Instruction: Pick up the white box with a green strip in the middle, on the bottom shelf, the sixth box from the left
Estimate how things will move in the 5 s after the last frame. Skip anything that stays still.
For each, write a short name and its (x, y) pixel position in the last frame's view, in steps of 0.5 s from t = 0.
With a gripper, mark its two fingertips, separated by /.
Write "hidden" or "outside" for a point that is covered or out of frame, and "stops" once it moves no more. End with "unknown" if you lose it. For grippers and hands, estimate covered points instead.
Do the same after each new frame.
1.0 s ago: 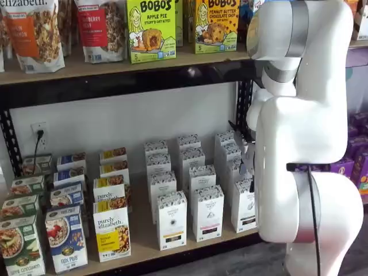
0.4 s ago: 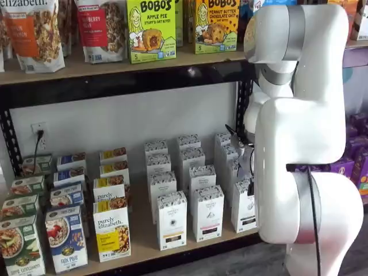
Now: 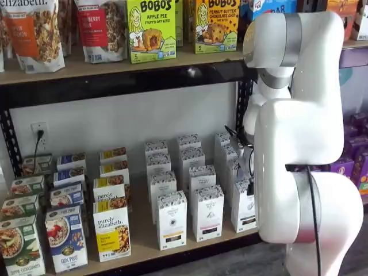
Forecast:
robot gripper: (249, 195)/(269, 191) (249, 195)/(268, 191) (249, 197)/(267, 193) (249, 200)/(266, 196) (248, 202)/(265, 198) (248, 202)/(263, 198) (247, 203)/(262, 199) (247, 204)/(263, 200) (247, 205)/(264, 201) (249, 205)/(265, 201) (251, 204)/(268, 200)

